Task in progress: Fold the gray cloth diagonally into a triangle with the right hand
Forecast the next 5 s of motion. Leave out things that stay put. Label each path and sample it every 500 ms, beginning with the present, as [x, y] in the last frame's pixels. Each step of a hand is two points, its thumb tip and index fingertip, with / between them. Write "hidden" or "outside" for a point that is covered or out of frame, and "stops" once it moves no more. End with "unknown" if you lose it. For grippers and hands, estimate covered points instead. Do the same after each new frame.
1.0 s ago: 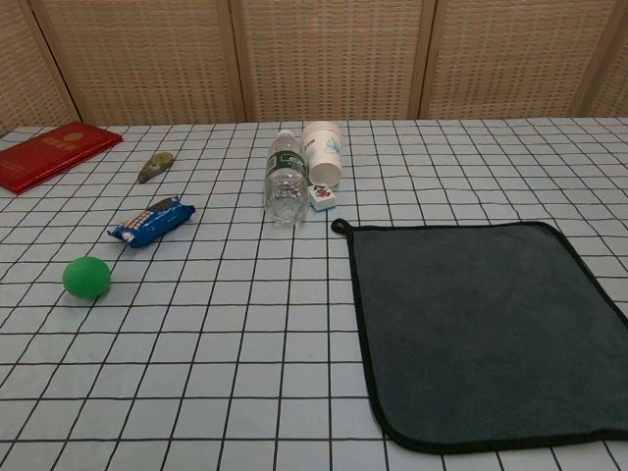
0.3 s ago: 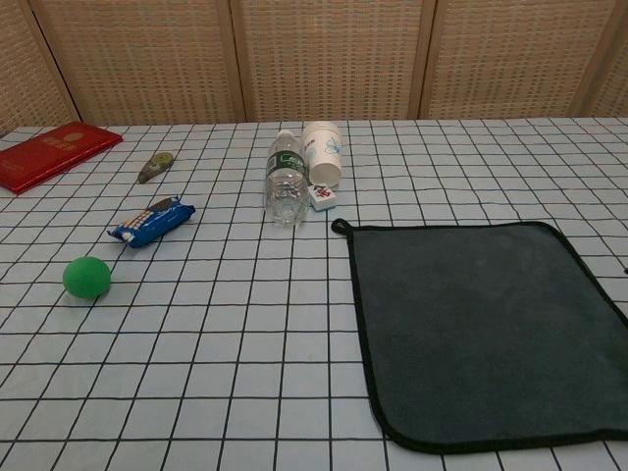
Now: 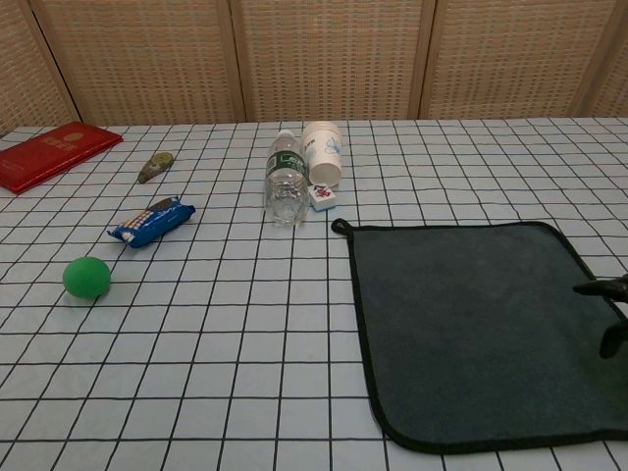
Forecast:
gray and yellow cloth: [498, 334] [498, 334] [498, 334] [498, 333] [498, 333] [497, 332] [480, 330] [454, 322] [442, 310] [436, 299] [434, 296]
right robot hand: [603, 356]/[573, 288] [609, 355]/[577, 289] [602, 351]/[570, 285] [608, 349]/[584, 297] [626, 371]/[626, 365] [626, 366]/[626, 362] [585, 320]/[580, 317] [491, 260]/[486, 253] [425, 232]/[419, 224] [393, 224]/[388, 214] [381, 224]/[377, 215]

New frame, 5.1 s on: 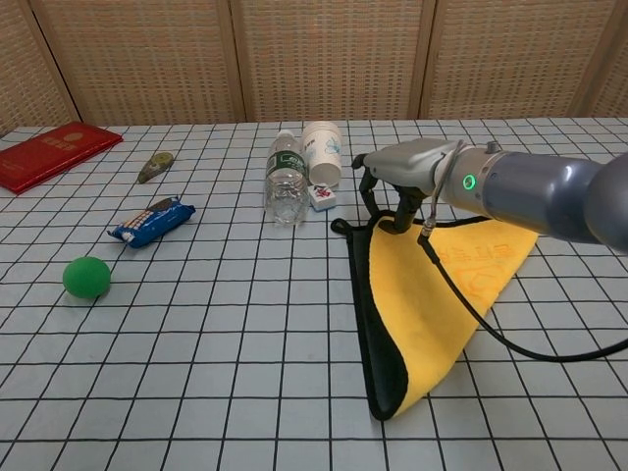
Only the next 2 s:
right robot hand: [380, 225]/[376, 215] [374, 226]/[369, 217] [379, 228]/[334, 163] [467, 165]/[413, 81] outside

